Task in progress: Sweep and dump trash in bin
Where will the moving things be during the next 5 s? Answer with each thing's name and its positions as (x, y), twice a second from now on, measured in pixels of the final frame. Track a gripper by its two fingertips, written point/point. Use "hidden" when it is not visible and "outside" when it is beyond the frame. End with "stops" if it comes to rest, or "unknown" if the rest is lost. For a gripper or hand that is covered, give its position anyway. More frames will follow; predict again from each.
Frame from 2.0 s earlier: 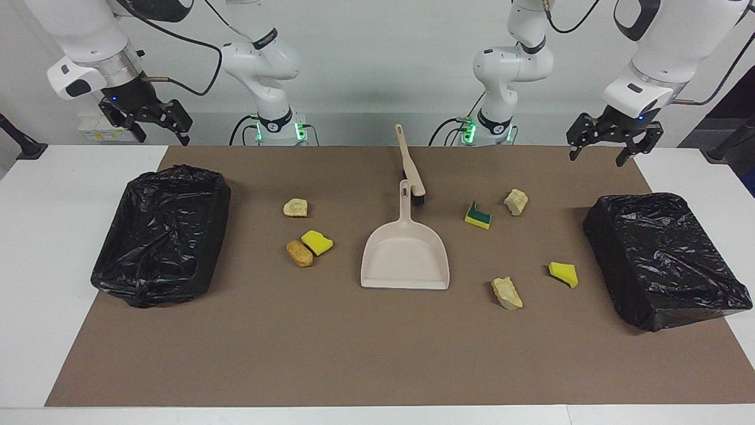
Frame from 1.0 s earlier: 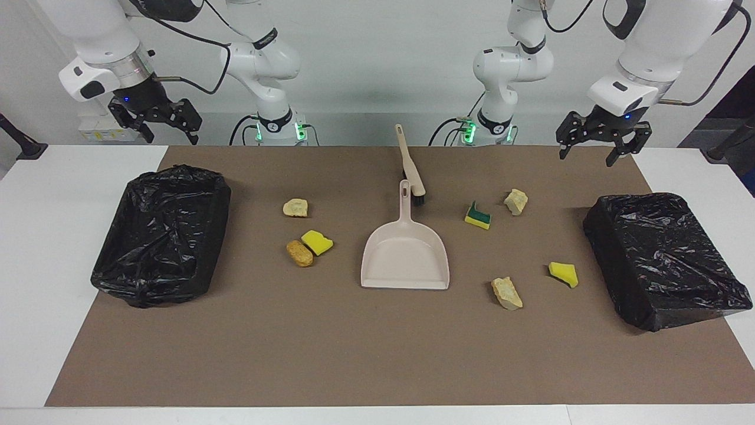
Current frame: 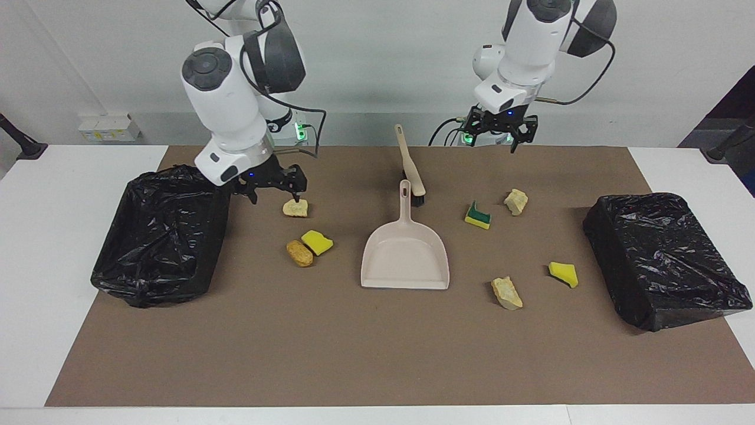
beige dustpan: (405, 248) (405, 248) (405, 248) (405, 248) (404, 248) (399, 251) (387, 254) (379, 238) (374, 231) (372, 229) (369, 225)
beige hand brush: (410, 166) (410, 166) (410, 166) (410, 166) (411, 167) (421, 176) (471, 201) (510, 243) (537, 288) (552, 306) (542, 280)
long pale chunk: (506, 293) (506, 293) (506, 293) (506, 293) (506, 293) (506, 293) (506, 293) (506, 293) (506, 293) (506, 293) (496, 279)
robot's left gripper: (474, 144)/(510, 150) (419, 138)/(450, 139) (392, 147)/(419, 146) (390, 150)/(417, 149) (393, 148)/(408, 147) (410, 153)/(417, 152) (461, 171)/(469, 171) (515, 208)/(525, 210) (558, 257)/(568, 262) (578, 281)/(587, 287) (570, 264)/(576, 271)
robot's right gripper: (260, 202)/(299, 200) (332, 207)/(368, 208) (378, 205)/(412, 209) (394, 205)/(425, 210) (397, 209)/(409, 210) (387, 209)/(399, 208) (356, 213)/(366, 208) (339, 213)/(346, 204) (334, 214)/(338, 205) stops

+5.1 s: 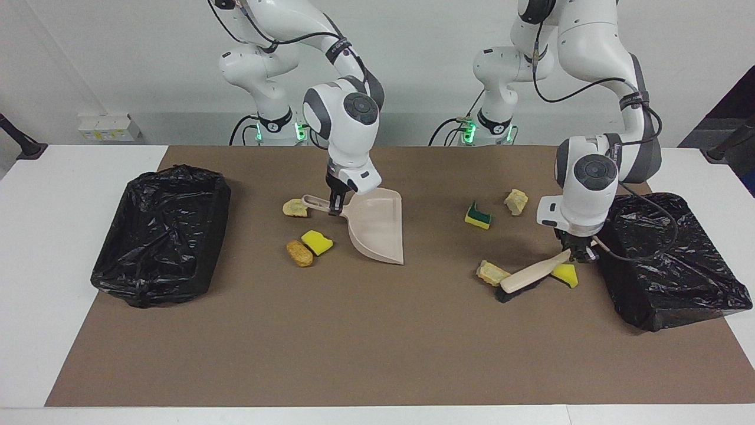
beige hand brush: (538, 272) (526, 228) (558, 233) (587, 243) (590, 248) (544, 244) (513, 232) (514, 209) (531, 180) (505, 193) (478, 207)
green and yellow sponge: (478, 216) (478, 216) (478, 216) (478, 216) (478, 216) (478, 216) (478, 216) (478, 216) (478, 216) (470, 218) (454, 221)
small pale chunk: (516, 202) (516, 202) (516, 202) (516, 202) (516, 202) (516, 202) (516, 202) (516, 202) (515, 202) (498, 212) (467, 229)
long pale chunk: (493, 274) (475, 247) (479, 256) (480, 258) (479, 257) (479, 257) (474, 255) (471, 253) (472, 253) (468, 255) (461, 261)
yellow sponge piece: (564, 274) (564, 274) (564, 274) (564, 274) (564, 274) (522, 261) (491, 247) (482, 241) (483, 241) (475, 241) (460, 242)
robot's left gripper: (567, 250)/(574, 257) (553, 207)/(559, 214) (579, 207)/(589, 211) (595, 211)/(605, 213) (587, 216)/(597, 216) (549, 215)/(558, 217) (512, 188)/(521, 190) (522, 159)/(530, 156) (503, 159)/(509, 154) (479, 176)/(485, 172) (462, 181)/(469, 180)

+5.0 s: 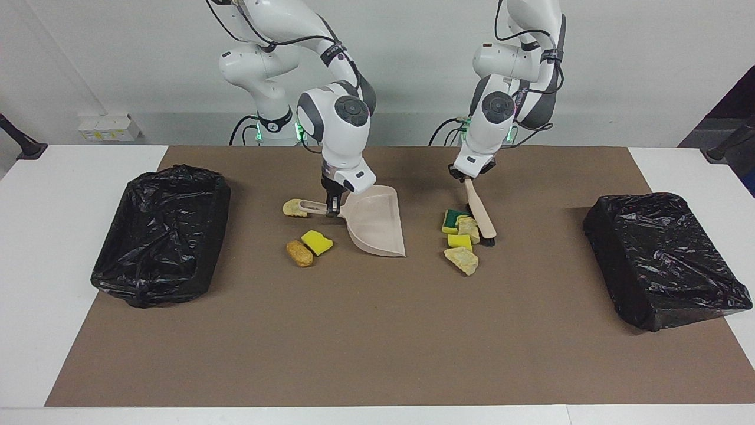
beige hand brush: (478, 207) (446, 208) (409, 196) (424, 205) (481, 243) (487, 262) (463, 253) (414, 214) (406, 205) (428, 199) (444, 200)
green and yellow sponge: (454, 221) (420, 223) (381, 214) (373, 211) (373, 211) (373, 211) (373, 211) (355, 208) (352, 208) (362, 209) (367, 209)
small pale chunk: (467, 229) (433, 229) (392, 222) (385, 220) (385, 220) (385, 220) (385, 220) (362, 220) (357, 220) (368, 220) (374, 219)
long pale chunk: (461, 261) (458, 264) (458, 263) (458, 262) (458, 262) (458, 262) (443, 253) (392, 220) (383, 214) (405, 212) (411, 205)
yellow sponge piece: (460, 242) (439, 251) (428, 254) (426, 254) (426, 254) (426, 254) (415, 248) (379, 241) (372, 240) (382, 240) (387, 239)
robot's left gripper: (462, 181)/(469, 180) (433, 182)/(441, 182) (397, 168)/(405, 168) (415, 175)/(424, 175) (477, 211)/(486, 211) (486, 229)/(495, 231) (447, 209)/(455, 212) (411, 182)/(418, 184) (409, 175)/(417, 175) (425, 161)/(433, 161) (442, 179)/(450, 178)

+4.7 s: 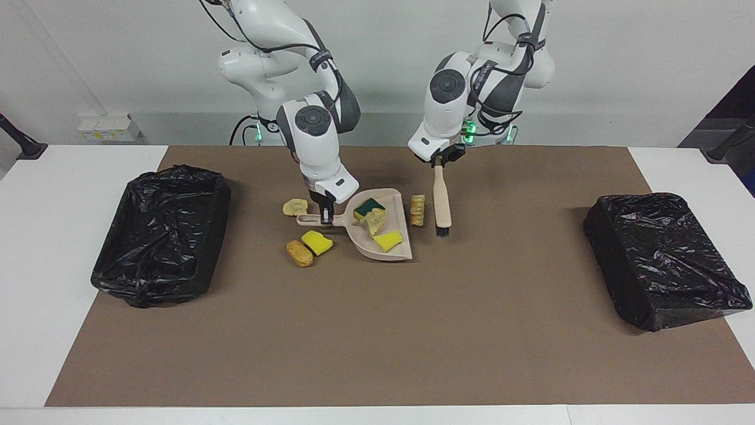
beige dustpan: (369, 223) (370, 220) (370, 217) (370, 217) (366, 217) (342, 216) (288, 220) (203, 214) (129, 204) (132, 207) (103, 179)
beige hand brush: (441, 196) (446, 203) (406, 190) (405, 181) (408, 172) (406, 151) (401, 155) stops
green and yellow sponge: (368, 210) (367, 208) (365, 207) (363, 213) (358, 216) (335, 214) (282, 217) (200, 211) (125, 199) (142, 210) (164, 212)
small pale chunk: (374, 221) (374, 218) (373, 216) (374, 220) (370, 222) (348, 220) (295, 224) (213, 218) (140, 211) (171, 230) (181, 237)
long pale chunk: (418, 210) (406, 201) (388, 198) (385, 198) (381, 197) (360, 194) (312, 198) (234, 191) (163, 185) (177, 199) (186, 207)
yellow sponge piece: (388, 241) (387, 237) (387, 235) (394, 236) (395, 237) (372, 237) (319, 245) (236, 239) (167, 234) (188, 234) (196, 235)
robot's left gripper: (433, 166)/(441, 166) (438, 177)/(446, 177) (398, 165)/(406, 165) (386, 154)/(394, 155) (399, 146)/(407, 146) (398, 127)/(405, 126) (390, 135)/(397, 134) (389, 137)/(397, 137) (397, 147)/(425, 146) (457, 161)/(491, 162) (515, 146)/(554, 152)
robot's right gripper: (330, 227)/(330, 218) (331, 225)/(330, 215) (331, 223)/(331, 214) (331, 223)/(331, 213) (331, 223)/(330, 213) (304, 220)/(304, 210) (248, 220)/(250, 209) (145, 213)/(150, 202) (66, 193)/(72, 182) (76, 192)/(81, 180) (43, 162)/(48, 150)

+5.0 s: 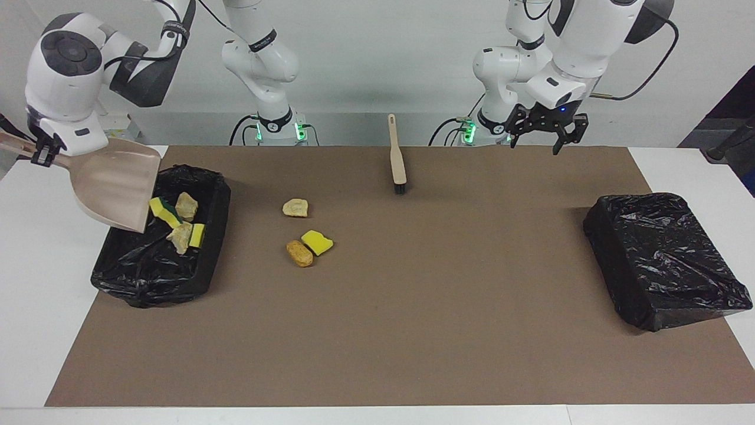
beige dustpan: (103, 179) (117, 184) (138, 194) (187, 215) (245, 235) (305, 248) (360, 252) (406, 253) (405, 258) stops
green and yellow sponge: (164, 212) (172, 208) (178, 204) stops
robot's left gripper: (514, 146)/(553, 152) (541, 152)/(583, 158) (549, 154)/(591, 161) (550, 154)/(592, 161) (550, 154)/(592, 161) (550, 154)/(592, 161) (550, 154)/(592, 161) (550, 151)/(593, 158) (548, 151)/(591, 158) (543, 161)/(585, 169) (485, 187)/(524, 197)
robot's right gripper: (43, 162)/(48, 150) (42, 157)/(47, 145) (78, 168)/(87, 157) (132, 177)/(145, 170) (213, 188)/(226, 183) (290, 204)/(303, 201) (359, 206)/(370, 203) (392, 213)/(403, 212) (393, 216)/(404, 215) (389, 212)/(417, 211) (375, 170)/(406, 169)

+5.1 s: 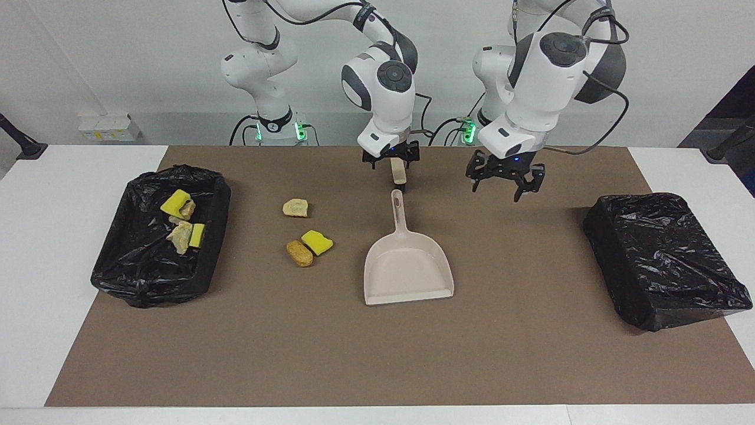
beige dustpan: (407, 262) (407, 262) (407, 262) (405, 261) (419, 259) (433, 256) (431, 247) (425, 241) (419, 235) stops
beige hand brush: (396, 156) (396, 156) (396, 156) (396, 156) (391, 160) (368, 167) (342, 186) (312, 208) (282, 231) (307, 233) (338, 230)
yellow sponge piece: (317, 242) (317, 242) (317, 242) (317, 242) (317, 242) (317, 242) (317, 242) (317, 242) (317, 242) (336, 237) (361, 231)
orange-brown lump: (300, 253) (300, 253) (300, 253) (300, 253) (300, 253) (300, 253) (300, 253) (300, 253) (300, 253) (324, 251) (352, 250)
robot's left gripper: (477, 190)/(515, 199) (407, 212)/(441, 218) (389, 217)/(420, 220) (398, 220)/(409, 221) (427, 219)/(438, 222) (465, 219)/(474, 226) (469, 219)/(473, 228) (458, 218)/(461, 227) stops
robot's right gripper: (375, 167)/(405, 166) (367, 151)/(395, 149) (376, 128)/(402, 126) (386, 134)/(402, 133) (389, 136)/(396, 135) (361, 138)/(369, 138) (313, 174)/(321, 175) (280, 198)/(290, 198) (266, 204)/(275, 203) (302, 199)/(311, 199) (352, 196)/(360, 196)

